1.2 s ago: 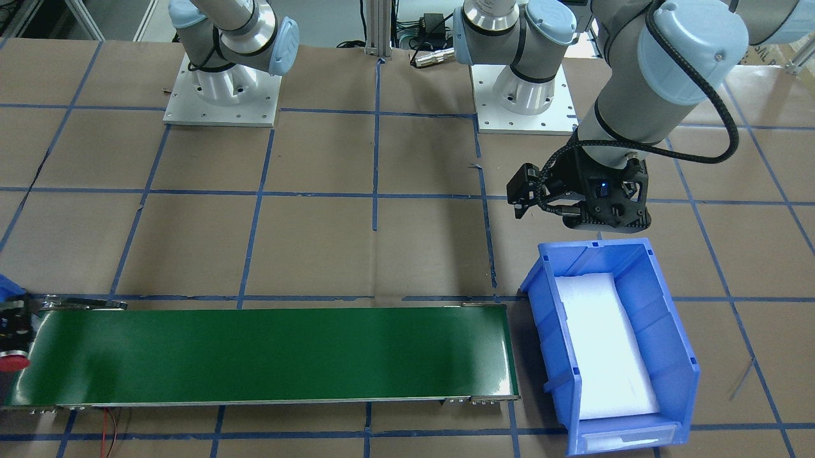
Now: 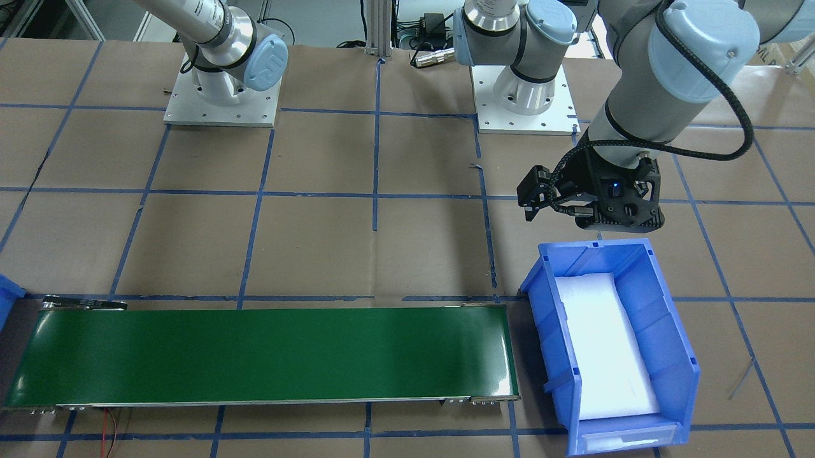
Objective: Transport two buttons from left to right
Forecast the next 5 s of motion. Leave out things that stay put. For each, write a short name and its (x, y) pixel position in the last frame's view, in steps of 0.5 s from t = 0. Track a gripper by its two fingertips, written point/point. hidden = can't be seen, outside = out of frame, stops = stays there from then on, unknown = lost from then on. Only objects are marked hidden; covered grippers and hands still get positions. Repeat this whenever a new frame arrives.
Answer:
robot's right gripper: outside outside outside outside outside outside outside outside (77, 316)/outside (221, 245)/(147, 259) (228, 178)/(157, 184)

